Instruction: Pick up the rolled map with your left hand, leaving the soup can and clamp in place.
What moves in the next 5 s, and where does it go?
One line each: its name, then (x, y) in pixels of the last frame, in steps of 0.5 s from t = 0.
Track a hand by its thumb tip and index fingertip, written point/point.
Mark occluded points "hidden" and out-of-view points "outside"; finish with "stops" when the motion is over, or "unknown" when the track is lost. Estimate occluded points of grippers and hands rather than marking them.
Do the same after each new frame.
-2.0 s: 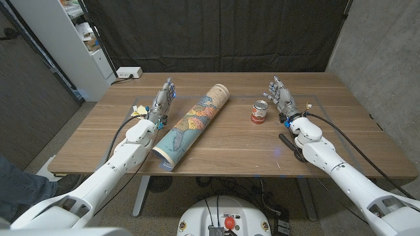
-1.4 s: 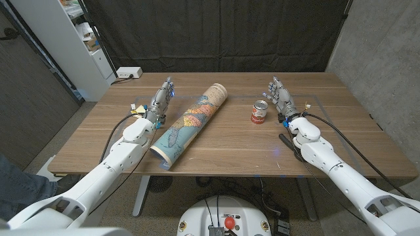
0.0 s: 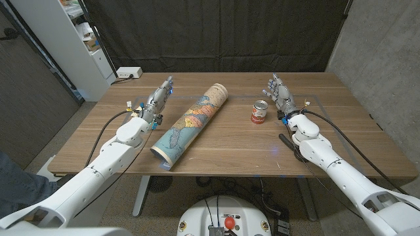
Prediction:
left robot hand: (171, 77)/(173, 82) (172, 76)/(173, 80) (175, 76)/(173, 79) (178, 76)/(174, 77) (180, 78)/(175, 77) (182, 80)/(176, 77) (186, 82)/(177, 77) (188, 84)/(177, 77) (191, 86)/(178, 78) (194, 89)/(181, 80) (197, 92)/(184, 81)
right robot hand: (274, 74)/(270, 80) (276, 73)/(271, 79) (278, 73)/(273, 79) (279, 72)/(274, 78) (280, 72)/(274, 78) (281, 71)/(275, 78) stops

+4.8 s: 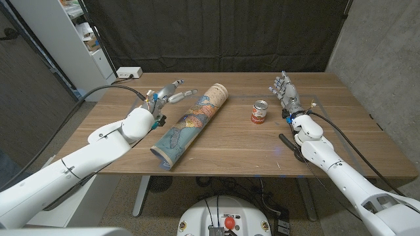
left robot hand: (196, 91)/(183, 81) (198, 94)/(185, 82) (200, 96)/(186, 85) (202, 99)/(187, 86) (203, 102)/(189, 88) (204, 105)/(190, 90) (205, 107)/(191, 92) (205, 109)/(192, 94) (206, 112)/(193, 97) (207, 113)/(194, 99) (207, 115)/(195, 100)

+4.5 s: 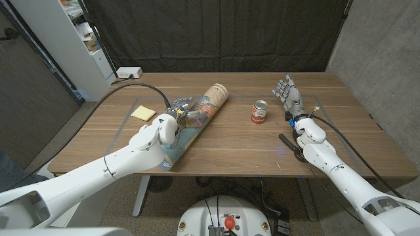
left robot hand: (207, 113)/(194, 99) (207, 115)/(195, 100) (209, 116)/(196, 102) (210, 117)/(197, 105) (211, 118)/(198, 107) (211, 119)/(198, 109) (210, 120)/(196, 110) (208, 120)/(196, 111) (207, 119)/(195, 110) stops

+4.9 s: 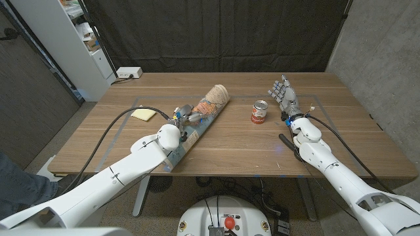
rolled world map: (193, 127) (193, 125) (192, 123) (192, 121) (193, 119) (193, 117) (194, 115) (194, 113) (194, 111) (194, 109) (194, 106)
left robot hand: (205, 116)/(194, 108) (204, 114)/(193, 106) (203, 111)/(192, 104) (202, 109)/(192, 102) (202, 106)/(192, 99) (202, 103)/(192, 95) (201, 99)/(191, 92) (201, 97)/(191, 89) (201, 94)/(191, 86) (201, 91)/(191, 83) (200, 88)/(190, 81)

